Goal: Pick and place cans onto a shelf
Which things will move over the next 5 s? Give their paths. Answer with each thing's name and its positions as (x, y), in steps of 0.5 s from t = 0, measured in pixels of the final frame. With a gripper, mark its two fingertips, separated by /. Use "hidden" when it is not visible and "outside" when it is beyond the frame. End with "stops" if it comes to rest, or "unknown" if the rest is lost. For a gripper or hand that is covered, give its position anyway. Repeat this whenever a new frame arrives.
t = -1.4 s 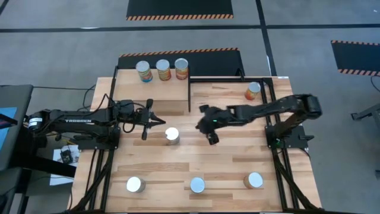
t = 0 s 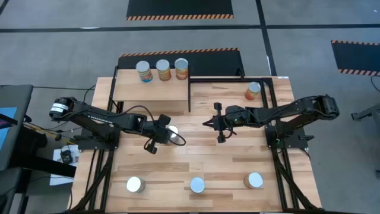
can with yellow and grey label: (172, 134) (154, 113) (136, 91) (129, 79) (128, 74) stops
robot's left gripper: (170, 137)/(170, 138) (156, 120)/(156, 120) (133, 91)/(133, 91) (131, 78)/(131, 78) (130, 76)/(130, 76) (127, 76)/(127, 76) (127, 74)/(128, 74) (127, 73)/(128, 74) (132, 82)/(132, 82) (131, 78)/(131, 78) (128, 74)/(128, 74)

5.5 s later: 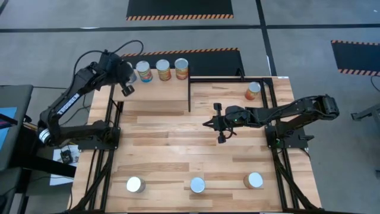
can with blue label: (136, 185) (136, 185) (136, 185) (136, 185) (136, 185) (136, 185) (137, 184) (140, 183) (147, 164) (149, 116) (146, 89)
robot's left gripper: (131, 75)/(131, 75) (150, 94)/(150, 94) (158, 120)/(158, 120) (164, 146)/(164, 146) (154, 167)/(154, 167) (136, 189)/(136, 190) (136, 186)/(135, 192) (137, 188)/(137, 190) (145, 173)/(145, 173) (146, 113)/(146, 113) (144, 87)/(144, 87)
robot's right gripper: (203, 125)/(203, 125) (200, 123)/(200, 123) (200, 128)/(200, 127) (202, 143)/(202, 142) (206, 150)/(206, 150) (205, 153)/(205, 152) (205, 153)/(205, 153) (205, 153)/(205, 153) (204, 150)/(204, 149) (202, 140)/(202, 140) (202, 139)/(202, 138)

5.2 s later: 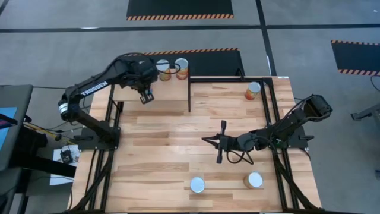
robot's left gripper: (146, 86)/(146, 86) (144, 83)/(144, 83) (145, 83)/(145, 83) (145, 81)/(145, 83) (148, 84)/(148, 84) (162, 126)/(162, 126) (161, 139)/(161, 139) stops
robot's right gripper: (202, 139)/(202, 138) (202, 139)/(202, 139) (202, 139)/(202, 139) (202, 139)/(202, 139) (203, 142)/(203, 142) (205, 155)/(205, 154) (224, 179)/(224, 179) (249, 189)/(253, 185) (248, 182)/(252, 179) stops

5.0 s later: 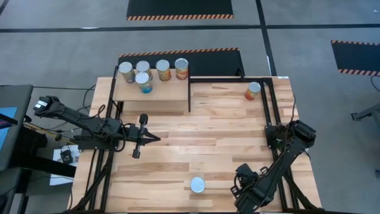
can with orange label: (254, 181) (250, 174) hidden hidden hidden hidden hidden hidden (167, 136) stops
robot's left gripper: (161, 139)/(161, 139) (161, 139)/(161, 139) (161, 140)/(161, 140) (155, 132)/(155, 132) (149, 126)/(149, 126) (149, 126)/(149, 126) (149, 126)/(149, 126) (149, 126)/(149, 126) (150, 129)/(150, 129) (157, 134)/(157, 134) (165, 138)/(165, 141)
robot's right gripper: (247, 180)/(250, 178) (247, 177)/(247, 177) (228, 164)/(228, 164) (190, 141)/(190, 140) (177, 129)/(177, 129) (173, 129)/(173, 128) (172, 130)/(172, 130) (169, 133)/(170, 130) (178, 134)/(178, 134) (186, 132)/(186, 132) (193, 132)/(193, 132)

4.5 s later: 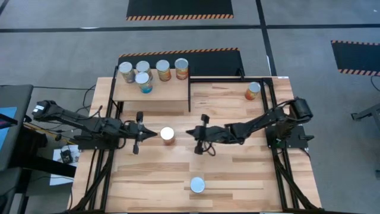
can with orange label: (168, 136) (168, 136) (169, 136) (169, 136) (169, 132) (169, 123) (163, 92) (163, 87) stops
robot's left gripper: (157, 134)/(157, 134) (165, 138)/(165, 141) (171, 138)/(170, 142) (166, 136)/(166, 140) (164, 135)/(164, 137) (167, 128)/(167, 128) (162, 95)/(162, 95) (161, 87)/(161, 87) (161, 85)/(161, 85) (161, 82)/(161, 83) (167, 90)/(167, 91)
robot's right gripper: (186, 132)/(186, 132) (193, 132)/(193, 132) (193, 136)/(193, 136) stops

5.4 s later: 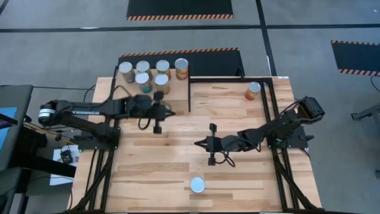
can with red and orange label: (252, 91) (252, 91) (252, 91) (252, 91) (252, 91) (247, 92) (239, 103) (212, 128) (199, 138) (197, 143) (196, 145)
robot's left gripper: (175, 113)/(175, 113) (170, 131)/(170, 131) stops
robot's right gripper: (194, 143)/(194, 143) (201, 145)/(201, 144) (240, 106)/(244, 104) (250, 88)/(256, 87) (245, 86)/(251, 85) (246, 86)/(247, 86) (231, 97)/(232, 97) (207, 134)/(207, 134) (198, 138)/(199, 136) (196, 143)/(198, 137) (195, 152)/(196, 146)

